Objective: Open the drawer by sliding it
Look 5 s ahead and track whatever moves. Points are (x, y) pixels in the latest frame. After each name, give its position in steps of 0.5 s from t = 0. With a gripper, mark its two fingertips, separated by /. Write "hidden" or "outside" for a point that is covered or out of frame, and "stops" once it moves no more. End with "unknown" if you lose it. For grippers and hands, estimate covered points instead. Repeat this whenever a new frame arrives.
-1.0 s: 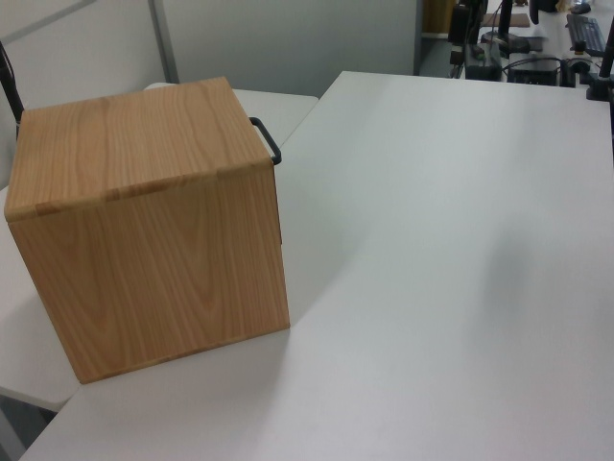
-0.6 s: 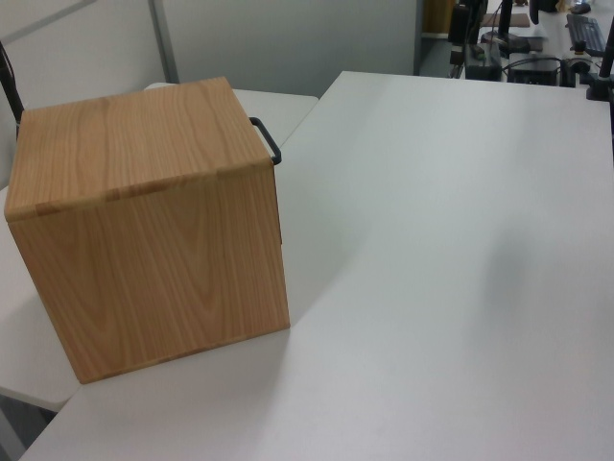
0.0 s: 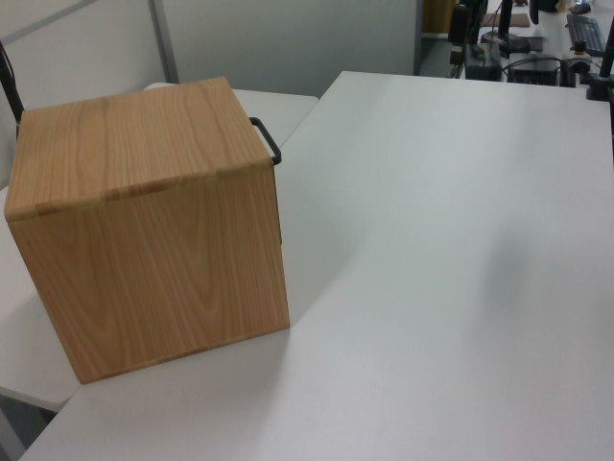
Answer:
wooden drawer with black handle: (209, 171) (209, 171) (209, 171) (209, 171) (209, 171) (209, 171) (209, 171) (214, 170) (225, 168) (248, 164) (276, 158)
gripper: (470, 44)/(456, 64) (466, 48)/(440, 62) (415, 67)/(376, 64) (353, 79)/(311, 57) (311, 120)/(273, 99) (287, 141)/(259, 125) (283, 153)/(256, 139) (270, 142)/(263, 139) (279, 141)/(272, 138) (304, 137)/(297, 135) (338, 132)/(332, 131)

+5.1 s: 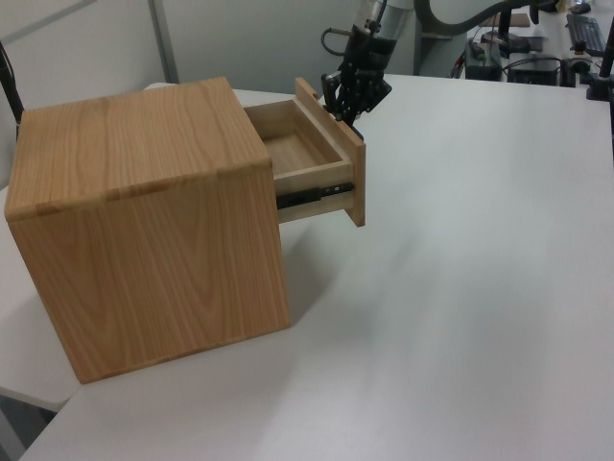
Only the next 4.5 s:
wooden drawer with black handle: (282, 157) (304, 152) (323, 148) (336, 145) stops
gripper: (344, 131)/(337, 131) (365, 127)/(359, 128) (383, 122)/(378, 123) (405, 116)/(388, 120) (428, 93)/(392, 101) (447, 58)/(410, 64) (455, 56)/(424, 65) (454, 43)/(442, 63) stops

